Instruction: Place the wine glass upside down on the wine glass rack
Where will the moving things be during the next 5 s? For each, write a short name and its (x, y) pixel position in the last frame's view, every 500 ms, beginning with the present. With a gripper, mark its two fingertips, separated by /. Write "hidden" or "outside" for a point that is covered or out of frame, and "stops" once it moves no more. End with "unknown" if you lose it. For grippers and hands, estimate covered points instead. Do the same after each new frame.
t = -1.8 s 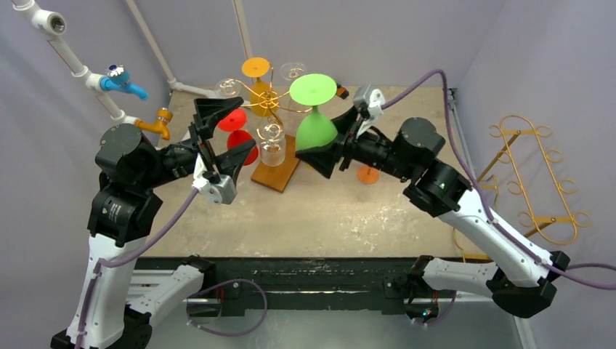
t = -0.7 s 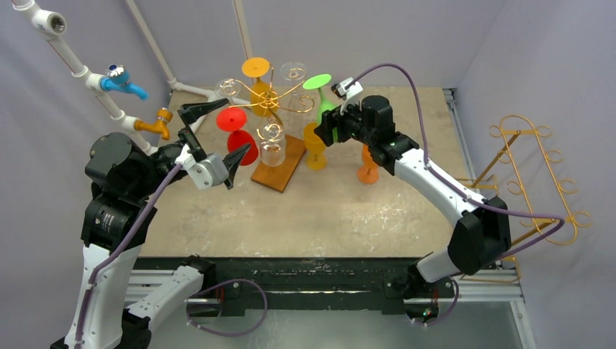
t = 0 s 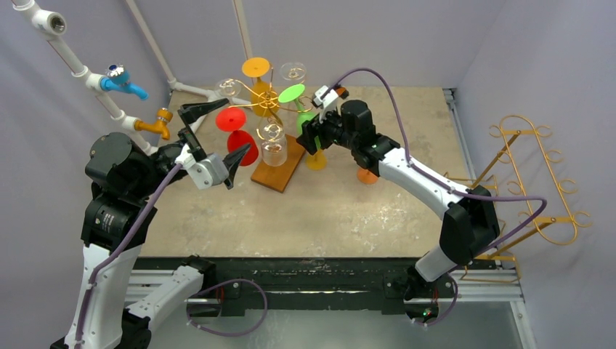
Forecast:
green wine glass: (302, 113) (306, 116) (309, 119) (309, 120) (308, 124) (310, 125) stops
robot's left gripper: (229, 99)/(251, 143) (229, 100)/(251, 143) (228, 99)/(251, 143) (228, 100)/(251, 143) (227, 101)/(250, 144) (227, 102)/(250, 144) (227, 101)/(250, 144) (226, 102)/(249, 144) (226, 101)/(249, 144) (228, 108)/(250, 149) (241, 142)/(252, 180)
robot's right gripper: (299, 138)/(315, 124) (299, 139)/(315, 124) (301, 141)/(317, 125) (297, 140)/(313, 126) (297, 146)/(311, 133) (300, 142)/(314, 128) (299, 143)/(313, 132) (300, 146)/(319, 133) (330, 138)/(350, 130) (332, 112)/(346, 112) (329, 127)/(342, 127)

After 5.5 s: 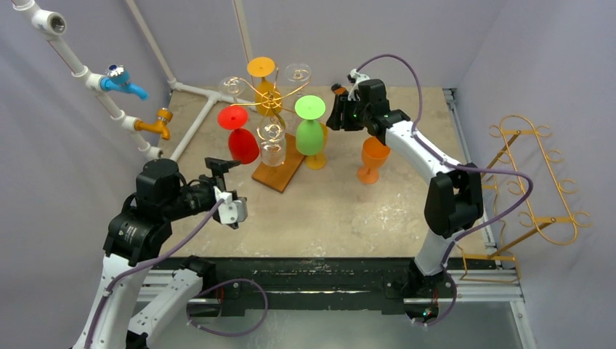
green wine glass: (310, 128) (308, 129) (306, 125) (301, 119) stops
yellow wine glass: (317, 144) (317, 145) (325, 140) (342, 132) (358, 135) (368, 139) stops
robot's left gripper: (241, 162)/(247, 197) (241, 165)/(247, 200) (242, 188)/(241, 210) (241, 189)/(240, 211) (241, 189)/(240, 210) (240, 188)/(240, 210) (240, 182)/(241, 205) (240, 178)/(242, 203) stops
robot's right gripper: (328, 123)/(341, 123) (327, 123)/(339, 123) (335, 131)/(336, 131) (364, 112)/(365, 112) (377, 121)/(387, 122) (374, 116)/(393, 119) (329, 113)/(353, 101) (304, 142)/(320, 123) (295, 140)/(310, 120) (289, 136)/(306, 117) (289, 134)/(304, 117)

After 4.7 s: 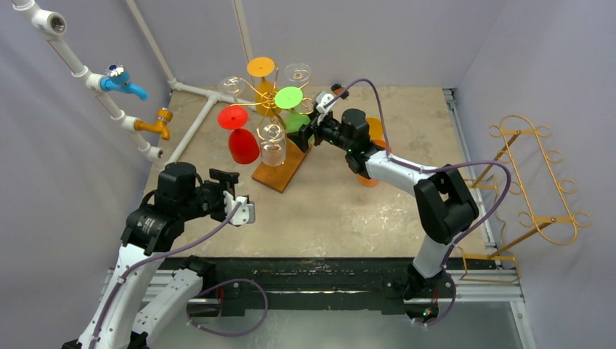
green wine glass: (295, 117) (297, 119) (301, 118) (306, 121) (310, 122) (314, 122) (312, 123) stops
robot's left gripper: (239, 175)/(241, 200) (239, 175)/(241, 200) (239, 175)/(241, 200) (239, 175)/(241, 200) (238, 174)/(240, 199) (238, 174)/(240, 199) (238, 173)/(240, 201) (240, 182)/(240, 210) (241, 203)/(240, 212) (247, 206)/(245, 210) (252, 196)/(250, 200)
robot's right gripper: (288, 135)/(304, 116) (291, 136)/(307, 118) (294, 136)/(310, 117) (297, 139)/(314, 120) (303, 139)/(320, 123) (303, 140)/(323, 123) (308, 138)/(329, 123) (309, 155)/(330, 138) (293, 191)/(299, 185) (278, 203)/(279, 202) (276, 199)/(277, 199)

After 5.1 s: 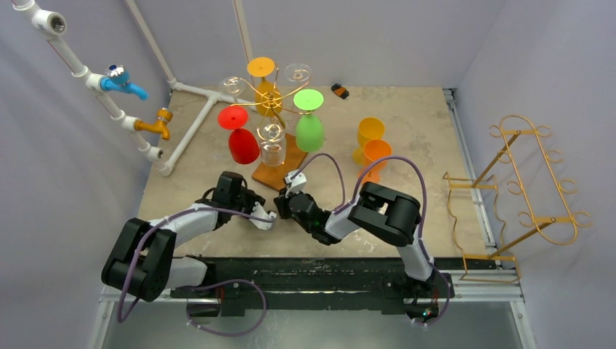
green wine glass: (309, 124) (310, 122) (315, 114) (321, 107) (323, 104) stops
round gold rack with wooden base: (275, 131) (276, 130) (283, 122) (289, 114) (294, 109) stops
red wine glass: (241, 137) (241, 136) (248, 126) (254, 115) (257, 107) stops
amber wine glass: (266, 88) (267, 87) (274, 80) (283, 71) (290, 67) stops
clear wine glass: (272, 145) (273, 143) (280, 133) (283, 123) (284, 117) stops
clear wine glass: (241, 104) (242, 103) (249, 95) (257, 85) (263, 78) (266, 75) stops
clear wine glass: (298, 94) (299, 93) (306, 85) (313, 78) (319, 75) stops
robot's left gripper: (253, 192)/(251, 196) (256, 180)/(255, 184) (262, 172)/(260, 174) (266, 160)/(265, 163) (267, 154)/(266, 157) (267, 149)/(266, 155) (263, 164)/(260, 186) (253, 185)/(251, 212) (245, 175)/(249, 206) (245, 167)/(253, 198) (245, 168)/(252, 198)
robot's right gripper: (274, 198)/(276, 198) (276, 194)/(278, 193) (286, 183)/(286, 183) (293, 173)/(294, 173) (298, 163)/(299, 163) (298, 160)/(300, 160) (291, 166)/(308, 166) (288, 164)/(313, 160) (328, 102)/(361, 114) (415, 90)/(443, 111) (484, 82)/(506, 112)

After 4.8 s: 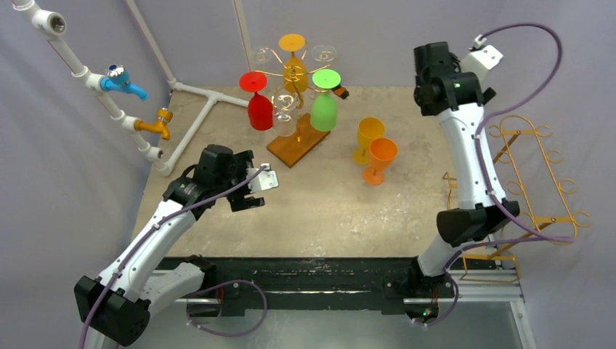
long gold wire rack: (518, 196) (518, 196) (518, 196) (515, 191) (504, 180) (482, 159) (460, 136) (444, 118) (437, 110) stops
robot's left gripper: (245, 166)/(253, 197) (245, 168)/(252, 198) (244, 168)/(251, 198) (243, 168)/(251, 198) (244, 168)/(251, 198) (242, 170)/(249, 200) (241, 170)/(248, 201) (241, 172)/(248, 202) (241, 175)/(248, 205) stops
robot's right gripper: (448, 88)/(472, 112) (508, 96)/(527, 125) (509, 101)/(525, 122) (500, 106)/(511, 120) (489, 103)/(489, 104) (443, 84)/(444, 85) (418, 64)/(419, 65) (386, 61)/(387, 61) (368, 54)/(391, 59) (443, 49)/(464, 62) (445, 70)/(464, 85)

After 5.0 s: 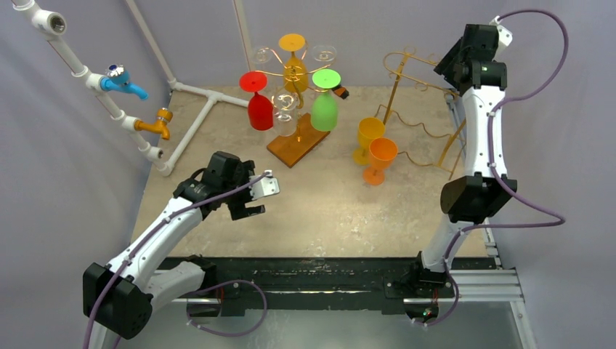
orange wine glass: (380, 160) (380, 160) (380, 160) (380, 160) (380, 160) (380, 160) (380, 160) (380, 159) (374, 150) (351, 137) (318, 133)
long gold wire rack: (437, 110) (437, 110) (432, 108) (417, 104) stops
robot's left gripper: (243, 179)/(250, 209) (244, 179)/(251, 209) (244, 180)/(251, 209) (243, 179)/(251, 209) (242, 180)/(250, 209) (242, 177)/(253, 206) (241, 172)/(254, 201) (241, 169)/(255, 197) (244, 155)/(260, 184) (260, 150)/(276, 177) (272, 137)/(289, 161)
robot's right gripper: (445, 71)/(464, 85) (438, 66)/(449, 75) (394, 58)/(404, 64) (380, 58)/(386, 61) (368, 56)/(388, 64) (406, 72)/(433, 81) (390, 153)/(408, 160) (391, 155)/(400, 159) (401, 151)/(401, 152) (386, 118)/(387, 118) (349, 116)/(350, 116)

